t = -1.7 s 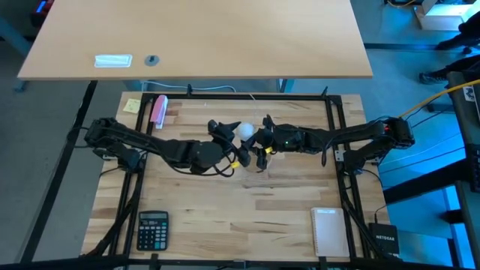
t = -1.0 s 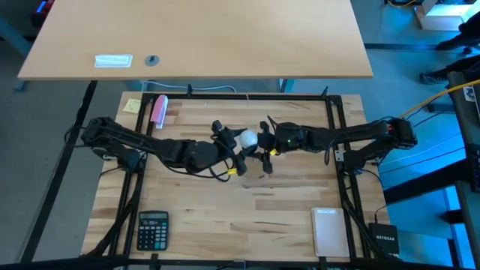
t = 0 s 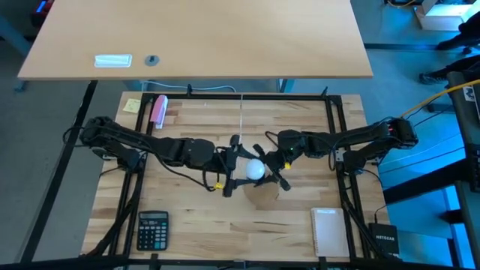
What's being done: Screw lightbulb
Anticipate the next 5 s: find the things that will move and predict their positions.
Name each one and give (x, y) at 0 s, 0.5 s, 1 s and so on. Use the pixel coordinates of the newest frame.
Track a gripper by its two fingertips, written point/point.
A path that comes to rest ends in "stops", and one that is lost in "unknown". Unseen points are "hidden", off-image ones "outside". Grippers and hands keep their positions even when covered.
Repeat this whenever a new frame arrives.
white lightbulb: (255, 170) (254, 162) (254, 154) (253, 147) stops
lamp socket with round wooden base: (261, 190) (258, 181) (255, 173) (252, 164) stops
robot's left gripper: (260, 159)/(259, 179) (241, 151)/(245, 168) (245, 151)/(250, 165) (250, 153)/(253, 162) (250, 154)/(252, 159) (252, 154)/(253, 160) (254, 155)/(254, 158) (254, 157)/(255, 158) (253, 155)/(254, 157) (252, 153)/(252, 155) (251, 152)/(252, 153)
robot's right gripper: (253, 185)/(249, 178) (249, 165)/(248, 157) (244, 162)/(243, 154) (243, 158)/(243, 150) (243, 158)/(243, 150) (243, 158)/(243, 150) (243, 159)/(242, 151) (243, 162)/(242, 149) (244, 162)/(243, 146) (254, 159)/(254, 141) (256, 152)/(257, 135)

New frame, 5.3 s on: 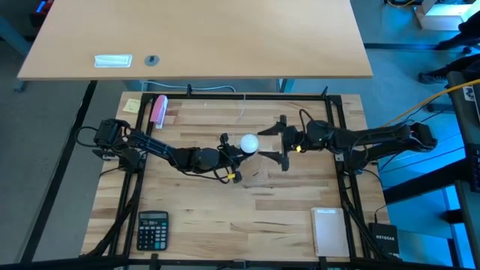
white lightbulb: (250, 145) (249, 144) (249, 142) (249, 147) (251, 162) (254, 170) (250, 165) (249, 162) (248, 158) (247, 157) (248, 164)
lamp socket with round wooden base: (250, 164) (250, 163) (250, 162) (248, 168) (245, 183) (245, 189) (250, 182) (252, 178) (253, 174) (250, 175) (242, 185)
robot's left gripper: (251, 152)/(252, 153) (251, 152)/(252, 153) (251, 151)/(252, 152) (251, 154)/(252, 155) (254, 176)/(253, 177) (254, 177)/(254, 179) (250, 170)/(250, 176) (250, 163)/(250, 174) (256, 159)/(257, 170) (256, 156)/(258, 164) (254, 174)/(252, 183)
robot's right gripper: (257, 152)/(258, 134) (248, 152)/(251, 134) (240, 149)/(244, 131) (240, 151)/(242, 137) (250, 178)/(242, 163) (252, 183)/(243, 169) (246, 172)/(242, 158) (243, 166)/(241, 152) (243, 164)/(241, 150) (241, 163)/(240, 148) (249, 181)/(240, 167)

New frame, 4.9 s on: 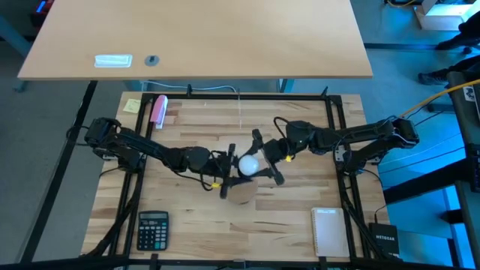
white lightbulb: (248, 166) (246, 155) (245, 150) (245, 151) (245, 152) (247, 158) (247, 160) (240, 139) (239, 134) (241, 142) (248, 167)
lamp socket with round wooden base: (242, 187) (243, 177) (244, 171) (246, 172) (247, 174) (247, 178) (247, 179) (242, 159) (241, 155) (242, 164) (246, 189)
robot's left gripper: (253, 170)/(252, 179) (254, 173)/(253, 181) (244, 135)/(249, 142) (243, 132)/(248, 138) (246, 138)/(250, 145) (256, 174)/(254, 183) (257, 164)/(256, 173) (244, 137)/(249, 144) (243, 135)/(248, 142) (247, 142)/(251, 149) (256, 174)/(254, 183)
robot's right gripper: (245, 177)/(239, 162) (244, 181)/(236, 163) (251, 146)/(255, 126) (231, 138)/(237, 120) (232, 143)/(235, 128) (250, 184)/(240, 171) (246, 178)/(237, 156) (244, 145)/(247, 128) (228, 140)/(233, 123) (231, 148)/(233, 134) (246, 184)/(237, 171)

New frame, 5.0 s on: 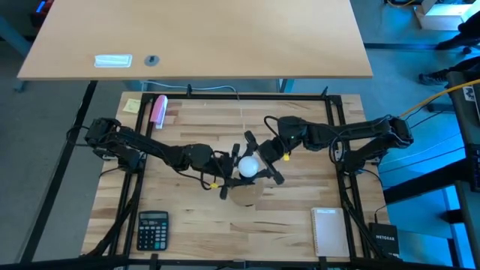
white lightbulb: (248, 167) (244, 155) (240, 144) (236, 132) (234, 134) (239, 149) (245, 162) (243, 150) (240, 135) (237, 129) (237, 129)
lamp socket with round wooden base: (246, 189) (245, 177) (244, 165) (243, 153) (243, 154) (245, 168) (248, 181) (246, 169) (243, 156) (240, 151) (240, 151)
robot's left gripper: (256, 174)/(254, 183) (256, 161)/(256, 170) (244, 133)/(249, 140) (242, 132)/(247, 139) (242, 132)/(248, 139) (253, 156)/(254, 165) (256, 171)/(254, 180) (253, 153)/(255, 162) (243, 131)/(248, 138) stops
robot's right gripper: (246, 184)/(237, 171) (243, 172)/(237, 148) (249, 142)/(253, 122) (230, 142)/(235, 123) (233, 140)/(234, 130) (241, 166)/(238, 156) (246, 178)/(240, 168) (252, 160)/(249, 137) (261, 143)/(264, 121) (234, 142)/(237, 119) (232, 137)/(235, 119)

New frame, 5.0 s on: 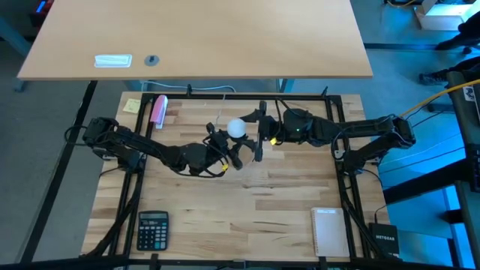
white lightbulb: (237, 129) (240, 145) (249, 162) (245, 155) (246, 144) (243, 137) (243, 137) (243, 137) (242, 134) (241, 131) (243, 136)
lamp socket with round wooden base: (240, 151) (246, 164) (246, 182) (251, 176) (251, 169) (247, 160) (247, 160) (247, 160) (246, 158) (245, 155) (244, 160)
robot's left gripper: (242, 130)/(247, 136) (249, 143)/(253, 151) (257, 165)/(255, 175) (256, 160)/(256, 169) (255, 149)/(256, 158) (251, 140)/(254, 148) (251, 140)/(254, 147) (251, 140)/(254, 147) (247, 135)/(252, 142) stops
robot's right gripper: (232, 137)/(235, 119) (238, 151)/(236, 140) (250, 172)/(243, 162) (244, 165)/(238, 151) (255, 151)/(252, 130) (256, 144)/(255, 123) (253, 144)/(254, 122) (251, 140)/(253, 118) (251, 146)/(251, 124) (235, 138)/(238, 117) (235, 137)/(237, 122)

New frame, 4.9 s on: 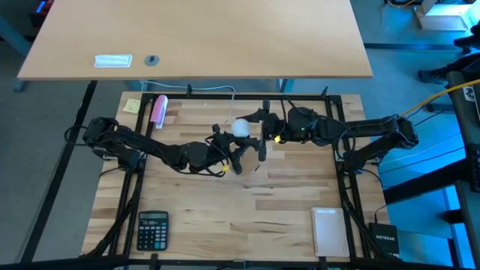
white lightbulb: (241, 130) (250, 161) (247, 157) (241, 142) (237, 129) (239, 136) (250, 167) (249, 158) (244, 140) (238, 129) (238, 130)
lamp socket with round wooden base: (245, 154) (244, 184) (247, 182) (244, 166) (241, 153) (241, 158) (241, 185) (246, 180) (244, 162) (239, 151) (239, 151)
robot's left gripper: (247, 135)/(251, 142) (256, 166)/(255, 176) (257, 165)/(255, 174) (247, 137)/(251, 145) (243, 132)/(248, 139) (244, 133)/(248, 140) (255, 172)/(253, 181) (256, 163)/(255, 172) (250, 143)/(253, 151) (242, 130)/(247, 137) (242, 130)/(247, 137)
robot's right gripper: (235, 135)/(237, 118) (252, 172)/(242, 157) (247, 170)/(237, 151) (245, 139)/(246, 121) (233, 137)/(236, 117) (231, 137)/(233, 122) (254, 180)/(242, 166) (248, 176)/(234, 155) (249, 147)/(247, 127) (242, 138)/(245, 116) (233, 139)/(237, 116)

